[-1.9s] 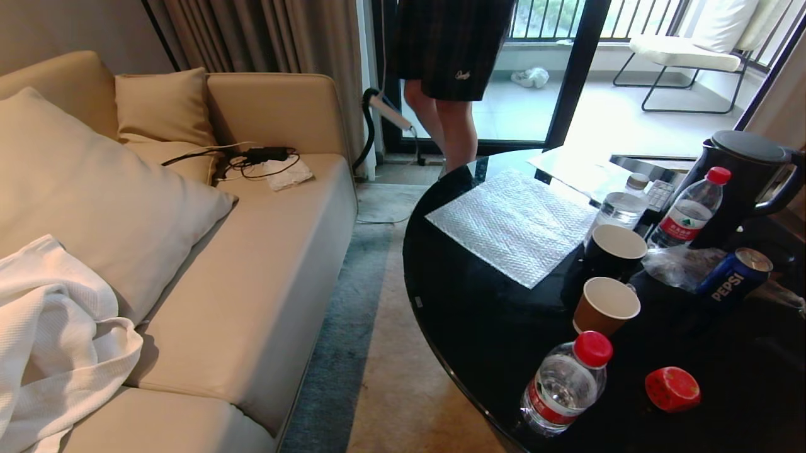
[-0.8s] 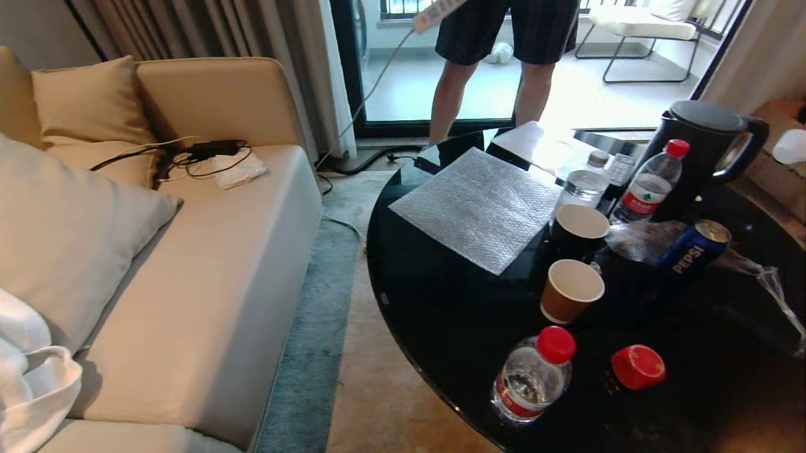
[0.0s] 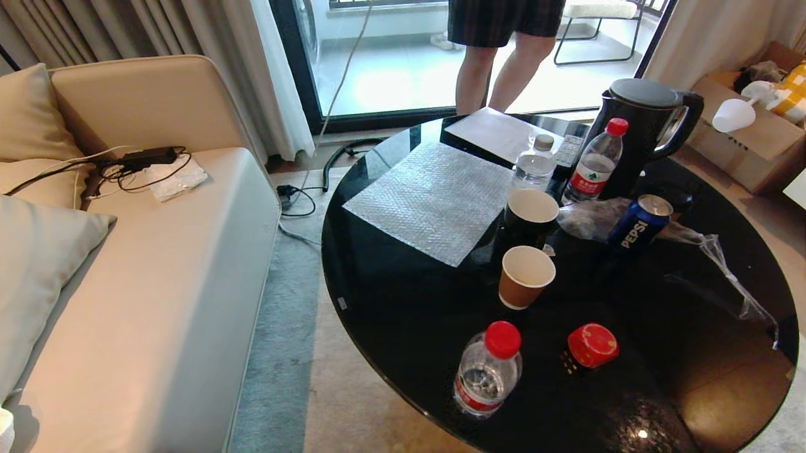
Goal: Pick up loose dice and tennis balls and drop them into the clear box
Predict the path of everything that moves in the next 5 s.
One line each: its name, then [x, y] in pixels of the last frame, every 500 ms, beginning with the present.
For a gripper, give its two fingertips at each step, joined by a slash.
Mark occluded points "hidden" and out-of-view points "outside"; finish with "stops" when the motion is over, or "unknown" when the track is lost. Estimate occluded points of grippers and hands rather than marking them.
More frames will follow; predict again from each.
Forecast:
red die: [593, 345] [610, 346] [631, 350] [652, 355] stops
robot's right gripper: outside outside outside outside outside outside [717, 351]/[718, 351] [673, 364]/[701, 347] [671, 358]/[716, 331] [669, 357]/[724, 324] [661, 375]/[713, 334]

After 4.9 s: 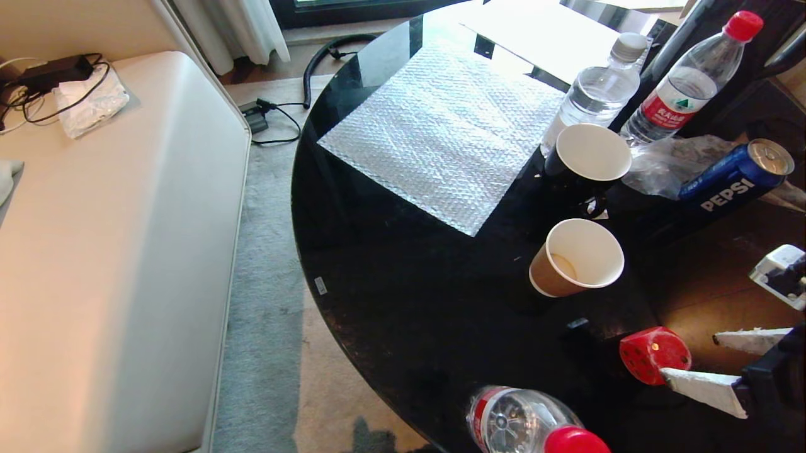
red die: [655, 355] [655, 355] [655, 355] [658, 355] [663, 355] [668, 355] stops
robot's right gripper: [663, 372]/[715, 333] [644, 374]/[691, 327] [626, 362]/[672, 316] [623, 348]/[662, 313] [635, 339]/[659, 318] [638, 344]/[663, 322] [625, 342]/[667, 308] [644, 362]/[693, 318] [665, 396]/[715, 343] [643, 379]/[694, 329] [635, 380]/[684, 332]

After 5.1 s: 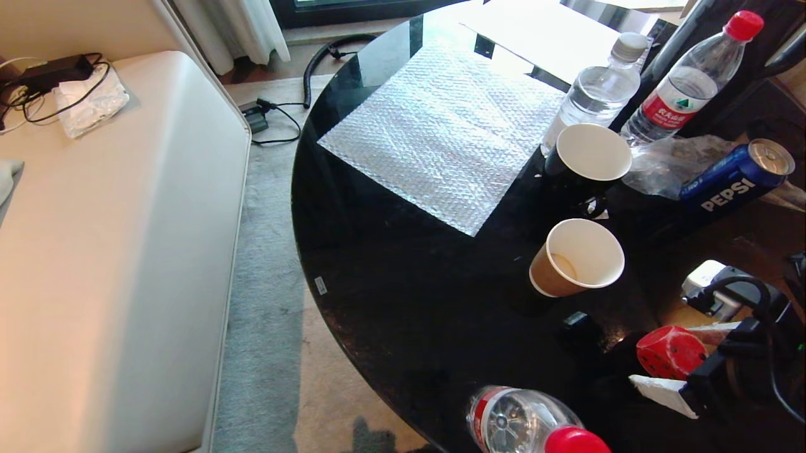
red die: [673, 355] [673, 355] [670, 351] [709, 345] [749, 341] hidden hidden hidden hidden hidden hidden
robot's right gripper: [635, 378]/[684, 330] [649, 363]/[683, 333] [649, 368]/[673, 346] [678, 337]/[709, 322] [764, 378]/outside outside outside outside stops

